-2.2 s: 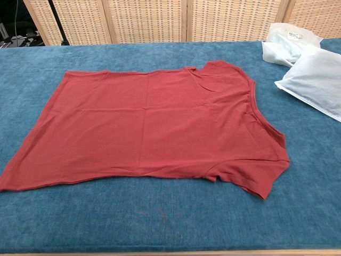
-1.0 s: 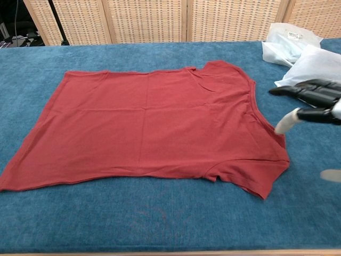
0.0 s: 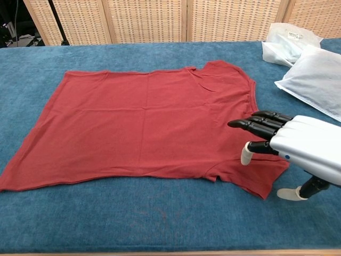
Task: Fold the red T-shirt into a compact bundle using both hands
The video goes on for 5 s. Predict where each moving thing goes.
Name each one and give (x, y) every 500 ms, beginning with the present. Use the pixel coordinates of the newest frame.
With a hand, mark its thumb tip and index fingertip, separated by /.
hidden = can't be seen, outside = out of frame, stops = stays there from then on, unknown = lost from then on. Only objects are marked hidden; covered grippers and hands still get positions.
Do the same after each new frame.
left hand: outside outside outside outside outside (2, 185)/(12, 146) (7, 194)/(29, 159) (10, 193)/(27, 166) (11, 190)/(24, 168) (10, 177)/(21, 165) (6, 162)/(14, 170)
right hand: (278, 193)/(245, 164) (256, 178)/(237, 167) (257, 178)/(253, 174) (255, 176)/(250, 173) (254, 175)/(250, 173) (253, 177)/(249, 174) (251, 178)/(248, 175) (252, 178)/(249, 175) (254, 178)/(250, 175) (255, 178)/(252, 175) (257, 177)/(254, 174)

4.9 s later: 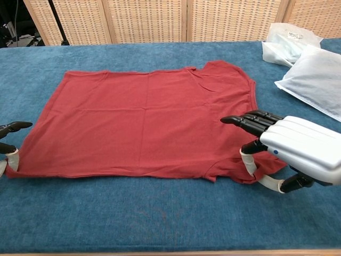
red T-shirt: (152, 126) (152, 126) (150, 129) (151, 146) (150, 174) (149, 186) (151, 186) (157, 173) (161, 152) (154, 139) (148, 133)
left hand: (6, 162)/(15, 170) (4, 161)/(12, 170) (0, 169)/(2, 175) (0, 188)/(0, 194) (0, 227)/(0, 232) (0, 254)/(0, 255) (0, 243)/(0, 244) (0, 172)/(2, 178) (8, 102)/(16, 109) (22, 81)/(30, 90) (28, 79)/(36, 88)
right hand: (257, 178)/(253, 174) (260, 177)/(256, 174) (266, 184)/(262, 181) (283, 215)/(278, 212) (306, 255)/(299, 255) (335, 255)/(328, 255) (339, 247)/(337, 246) (320, 186)/(313, 181) (275, 102)/(271, 97) (252, 83)/(249, 78) (239, 76)/(237, 72)

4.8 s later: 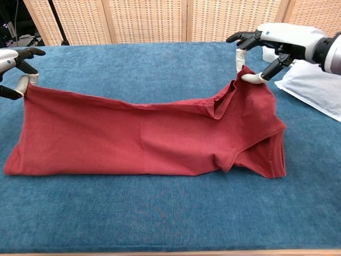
left hand: (25, 77)/(33, 86) (33, 82)/(39, 90) (41, 97)/(51, 82) (36, 103)/(50, 69) (18, 115)/(39, 70) (23, 116)/(44, 77) (42, 110)/(58, 86) (53, 115)/(65, 99) (55, 118)/(65, 103) (58, 119)/(67, 103) (56, 118)/(59, 108)
right hand: (242, 77)/(240, 72) (235, 76)/(233, 72) (241, 82)/(229, 57) (273, 76)/(253, 27) outside outside outside outside outside outside outside

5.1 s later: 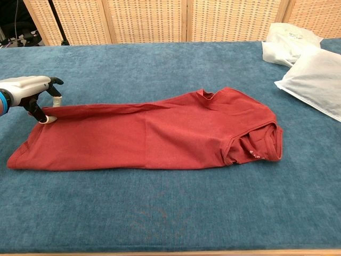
red T-shirt: (147, 134) (147, 134) (139, 131) (103, 122) (73, 114) (51, 109) (53, 110) (74, 108) (94, 110) (108, 111) (116, 112)
left hand: (56, 118)/(56, 110) (55, 117)/(56, 107) (46, 112)/(46, 102) (14, 93)/(14, 82) outside outside outside (15, 53)/(21, 43) (71, 56)/(76, 43) (113, 64)/(117, 52) (134, 70)/(138, 55)

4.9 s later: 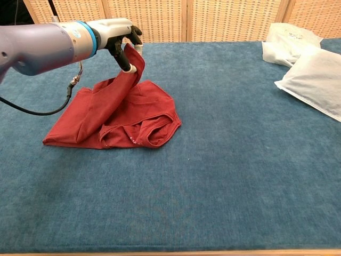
left hand: (135, 69)/(139, 57) (130, 75)/(137, 44) (112, 81)/(120, 47) (88, 86)/(94, 71) (92, 91)/(96, 79) (99, 93)/(102, 84) (101, 93)/(102, 85) (99, 89)/(99, 83) (104, 87)/(104, 81) (120, 93)/(121, 86) (136, 110)/(138, 102)

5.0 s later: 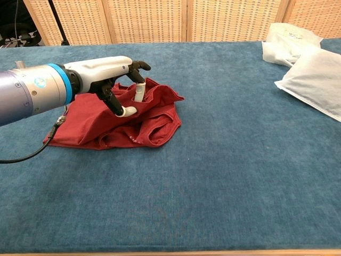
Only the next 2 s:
left hand: (136, 110)/(138, 102) (152, 125)/(154, 117) (152, 149)/(183, 97) (165, 113)/(192, 49) (40, 75)/(51, 8)

